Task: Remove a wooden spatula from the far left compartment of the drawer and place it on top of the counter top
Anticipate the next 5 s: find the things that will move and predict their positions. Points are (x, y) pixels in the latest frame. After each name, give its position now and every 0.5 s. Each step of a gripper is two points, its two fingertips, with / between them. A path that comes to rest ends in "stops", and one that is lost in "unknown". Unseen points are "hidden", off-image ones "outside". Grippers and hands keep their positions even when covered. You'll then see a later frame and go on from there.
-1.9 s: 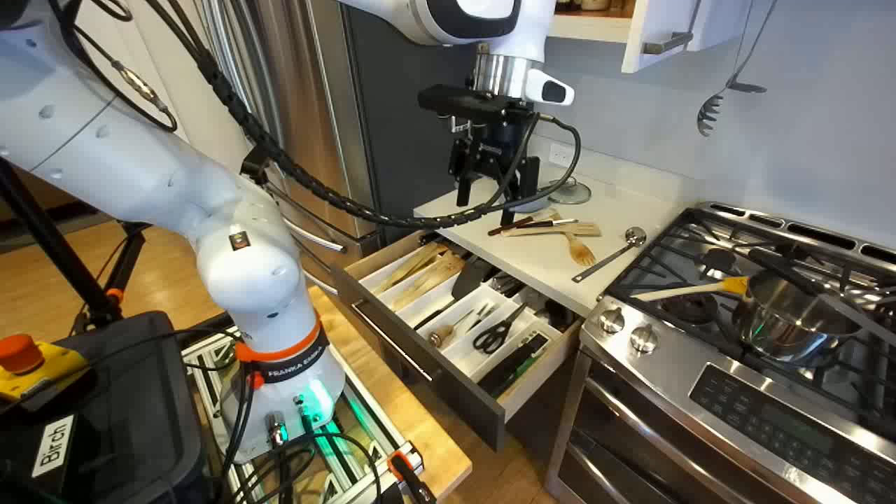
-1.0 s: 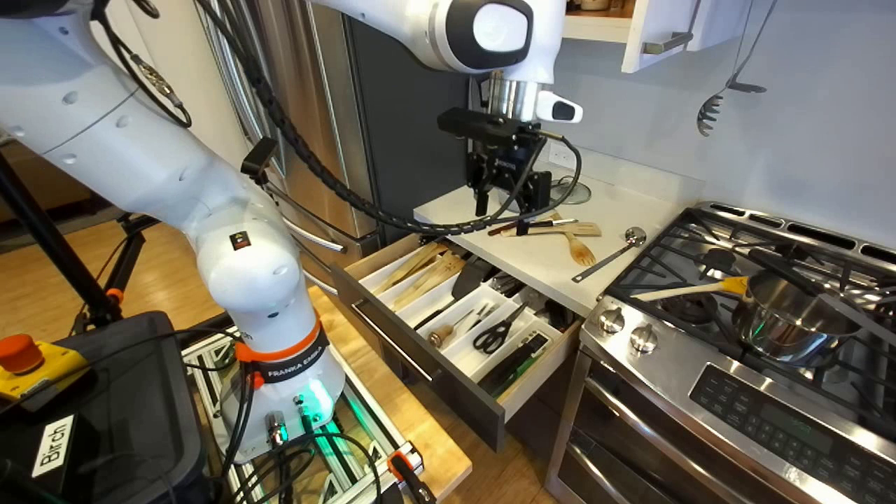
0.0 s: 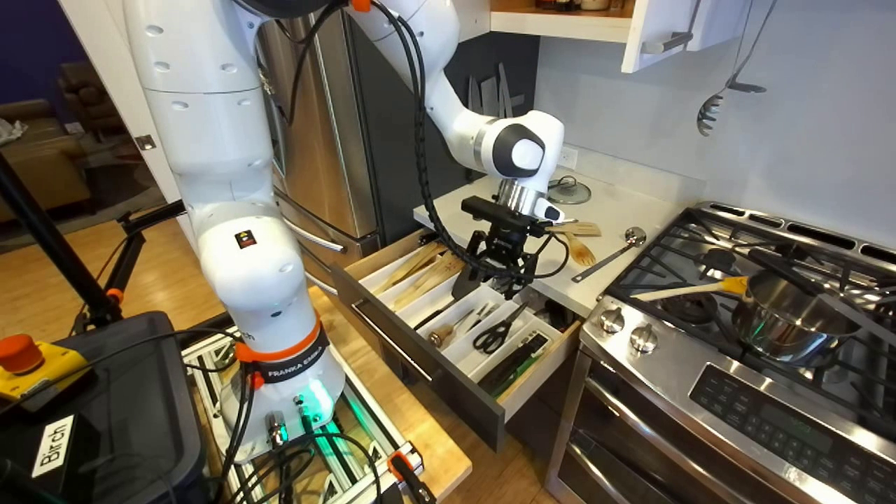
gripper: (509, 300)/(475, 282) (492, 284)/(461, 276) (481, 277)/(451, 271) (453, 288)/(428, 273) (433, 277)/(409, 265) (433, 276)/(409, 263) (425, 269)/(401, 257) (405, 264)/(383, 251) (414, 277)/(393, 262) (418, 277)/(397, 261) (410, 269)/(388, 254)

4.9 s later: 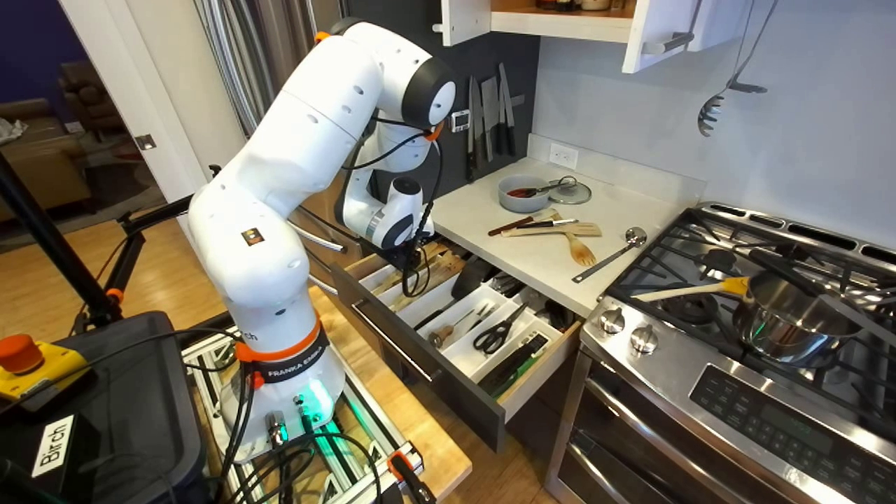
gripper: (408, 268)/(387, 253) (420, 276)/(399, 261) (418, 277)/(396, 262) (412, 277)/(389, 264) (403, 267)/(379, 255) (396, 261)/(373, 249) (396, 271)/(373, 258) (399, 274)/(377, 261) (400, 277)/(378, 264) (395, 279)/(383, 271) (397, 281)/(391, 277)

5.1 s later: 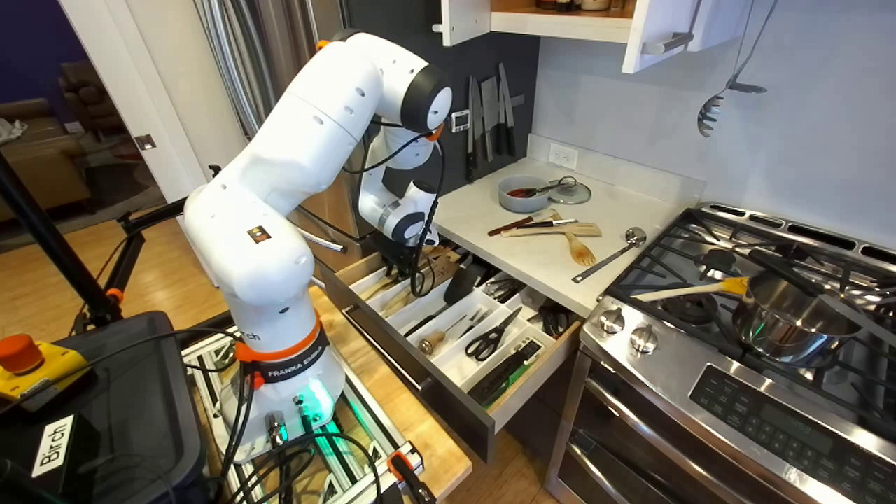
wooden spatula: (399, 273) (402, 272) (404, 270) (410, 267) (414, 266) (419, 265) (411, 268) (422, 264) (425, 262) hidden hidden
gripper: (398, 282)/(390, 276) (399, 284)/(389, 276) (396, 279)/(392, 275) (399, 269)/(398, 268) (408, 261)/(407, 260) (397, 256)/(397, 254) (365, 258)/(364, 256) (395, 239)/(394, 238) (432, 226)/(431, 224) (472, 219)/(472, 217) (527, 217)/(527, 215)

